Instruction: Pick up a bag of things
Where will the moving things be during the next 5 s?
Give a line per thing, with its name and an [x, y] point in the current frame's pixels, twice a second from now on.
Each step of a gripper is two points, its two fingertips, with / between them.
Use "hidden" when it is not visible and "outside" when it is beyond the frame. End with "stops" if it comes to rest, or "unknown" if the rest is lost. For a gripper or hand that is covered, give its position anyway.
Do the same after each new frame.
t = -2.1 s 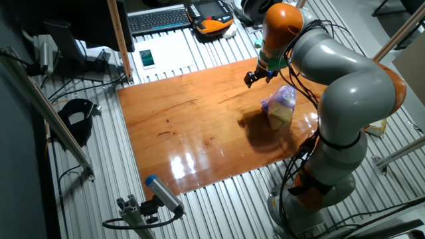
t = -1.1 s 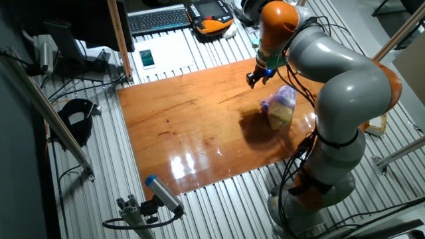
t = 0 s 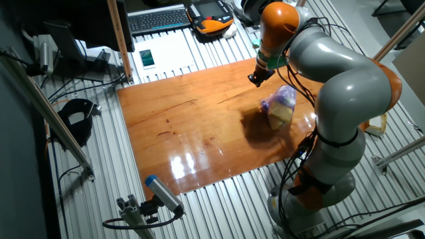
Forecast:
gripper: [257, 85]/[257, 85] [252, 86]/[252, 86] [252, 91]/[252, 91] [252, 94]/[252, 94] [255, 96]/[255, 96] stops

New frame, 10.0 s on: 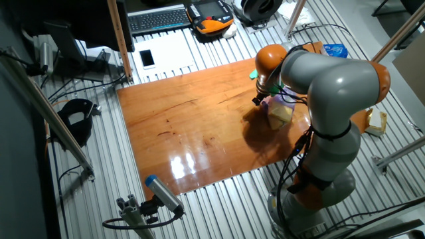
purple plastic bag of items: [280, 108] [280, 108] [280, 108] [280, 108] [280, 108] [281, 107] [279, 106] [275, 104] [273, 104] [268, 106] [266, 107]
gripper: [257, 103]/[263, 97] [259, 104]/[263, 100] [258, 105]/[264, 99] [258, 106]/[264, 100] [260, 106]/[264, 101] [263, 104]/[263, 103] [263, 100]/[264, 100] [264, 94]/[265, 94] stops

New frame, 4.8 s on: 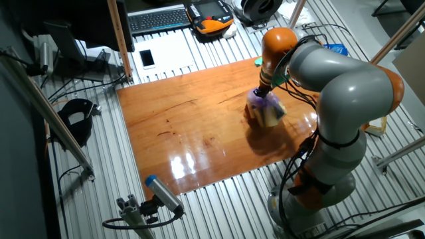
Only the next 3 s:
purple plastic bag of items: [266, 107] [266, 107] [265, 108] [264, 106] [262, 101] [265, 95] [267, 94]
gripper: [262, 96]/[262, 96] [261, 96]/[262, 95] [261, 96]/[262, 96] [261, 96]/[262, 96] [261, 87]/[262, 87] [265, 81]/[266, 81] [266, 80]/[266, 80]

